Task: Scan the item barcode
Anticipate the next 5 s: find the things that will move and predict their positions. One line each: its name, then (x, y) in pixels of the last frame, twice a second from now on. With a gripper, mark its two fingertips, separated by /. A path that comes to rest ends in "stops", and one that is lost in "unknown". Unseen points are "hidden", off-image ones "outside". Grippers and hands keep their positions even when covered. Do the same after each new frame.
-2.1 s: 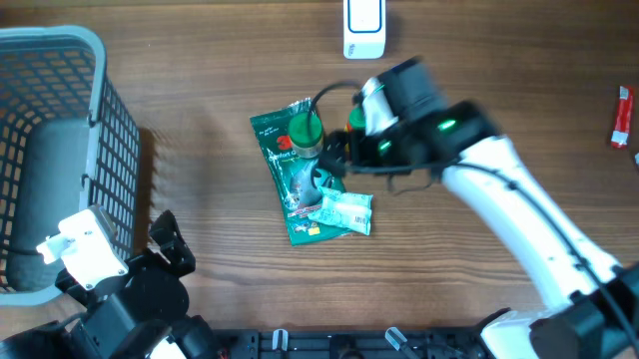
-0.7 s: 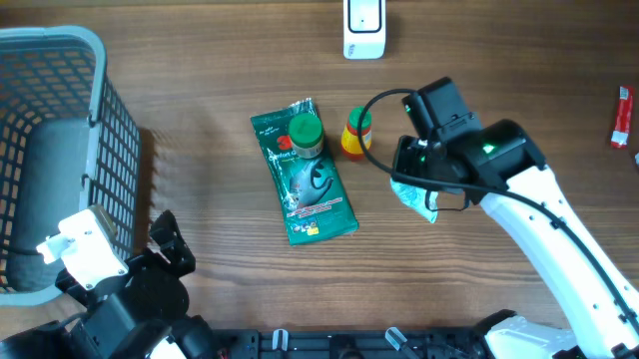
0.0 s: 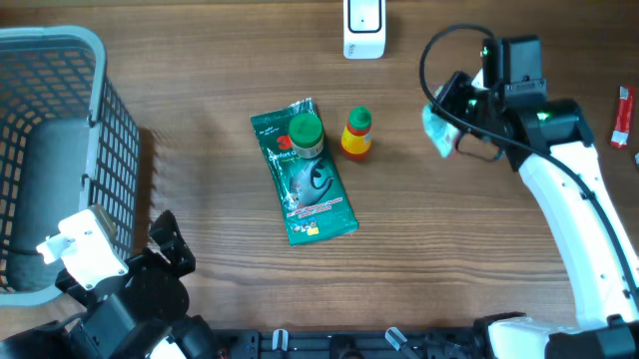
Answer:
light teal wipes packet: (439, 129) (440, 110) (401, 42) (373, 2) (363, 6) (419, 27) (569, 62) (602, 120) (622, 155) stops
robot's right gripper: (441, 100)/(443, 101) (450, 83)/(451, 84) (419, 8)/(420, 9) outside/(385, 0) outside outside (598, 36)/(599, 37) (624, 116)/outside (612, 53)/(637, 100) (437, 73)/(475, 104) (416, 90)/(456, 118)

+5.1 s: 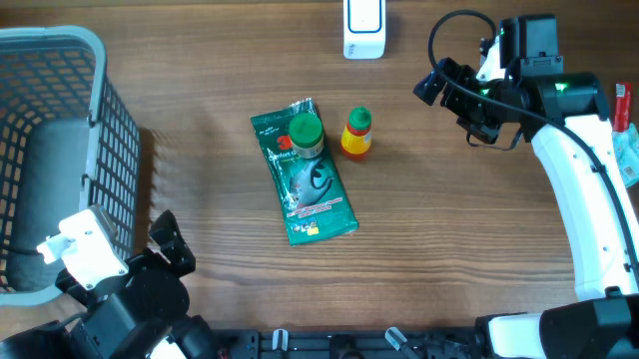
red and yellow sauce bottle with green cap: (356, 135) (356, 135) (356, 135) (356, 135) (356, 135) (355, 135) (359, 135) (375, 131) (384, 136) (387, 148) (376, 154)
robot's right gripper: (416, 90)/(456, 118) (398, 93)/(440, 116) (348, 102)/(392, 107) (337, 117)/(378, 95) (330, 128)/(368, 105) (341, 122)/(356, 113) (349, 119)/(367, 113) (376, 97)/(397, 96) (387, 109)/(409, 110) (389, 112)/(407, 116) (373, 118)/(405, 126)

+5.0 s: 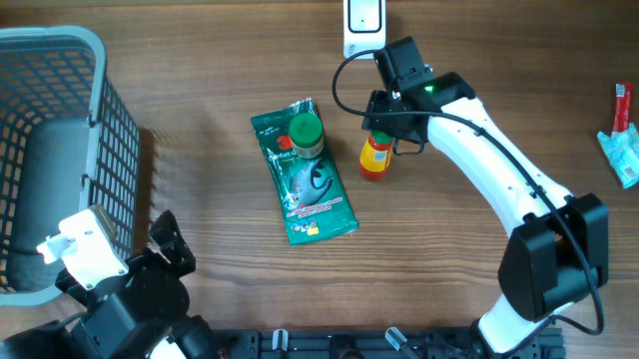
red and yellow sauce bottle with green cap: (376, 154) (376, 154) (375, 155) (375, 158) (376, 161) (363, 179) (344, 98) hidden hidden (342, 2) (455, 21)
robot's right gripper: (373, 118)/(405, 126) (371, 109)/(421, 124) (363, 137)/(411, 127) (361, 157)/(388, 149) (373, 156)/(395, 156) (361, 166)/(382, 178) (341, 83)/(358, 94) (340, 22)/(357, 23) outside (357, 5)/outside outside

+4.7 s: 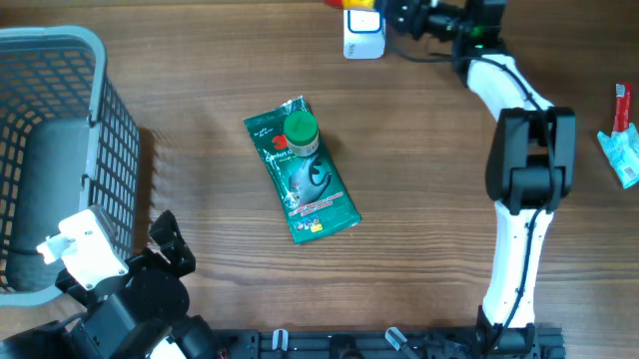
red and yellow sauce bottle with green cap: (358, 1) (520, 34) (608, 70) (616, 78) stops
small jar with green lid: (301, 133) (301, 133) (301, 133) (301, 133) (301, 133) (301, 133) (301, 133) (319, 129) (376, 136) (393, 110) hidden
robot's right gripper: (378, 4)/outside (545, 14)/(550, 23) (606, 56)/(632, 82) outside/(637, 32) (342, 73)/(390, 71) (275, 121)/(316, 100) (279, 142)/(314, 121) (299, 138)/(327, 126) (370, 123)/(401, 132) (380, 105)/(413, 114) outside

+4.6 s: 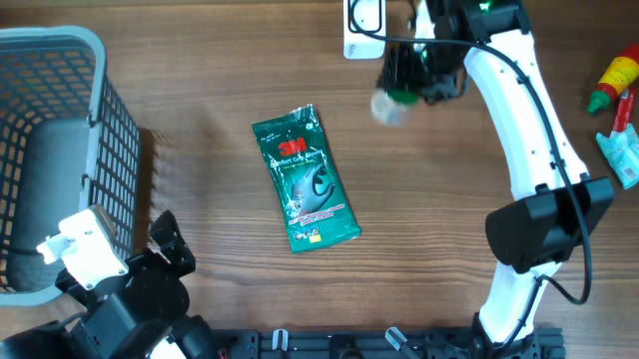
small jar with green lid: (394, 103) hidden hidden hidden hidden (574, 65) (591, 96) (594, 108) stops
green 3M gloves packet: (306, 179) (306, 179) (306, 179) (306, 179) (306, 179) (306, 179) (306, 179) (306, 179) (307, 180) (312, 178) (315, 169)
robot's right gripper: (380, 80)/(413, 87) outside outside outside outside (583, 86)/(612, 100) (598, 91)/outside (399, 40)/(439, 41) (261, 193)/(302, 175) (301, 193)/(302, 193) (313, 173)/(314, 173)

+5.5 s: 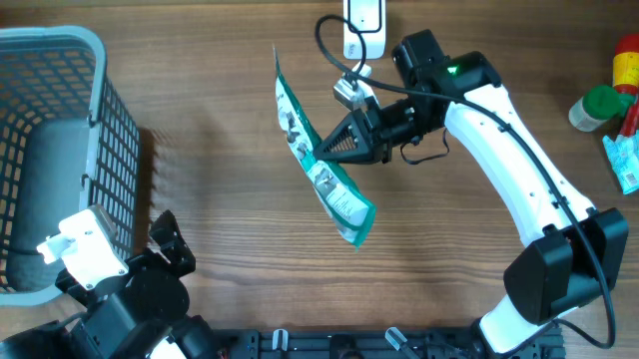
small jar with green lid: (594, 108) (594, 108) (594, 108) (594, 108) (594, 108) (594, 108) (594, 108) (594, 108) (592, 106) (580, 95) (580, 95)
green 3M gloves packet: (318, 160) (315, 148) (313, 136) (317, 73) (342, 21) (352, 2) (431, 11) (611, 54) (633, 133) (637, 148) (637, 148)
robot's right gripper: (316, 156)/(316, 157) (314, 147)/(315, 148) (311, 130)/(311, 130) (318, 75)/(319, 75) outside outside outside outside (621, 103)/outside (570, 16)/(626, 36) (502, 44)/(549, 68)

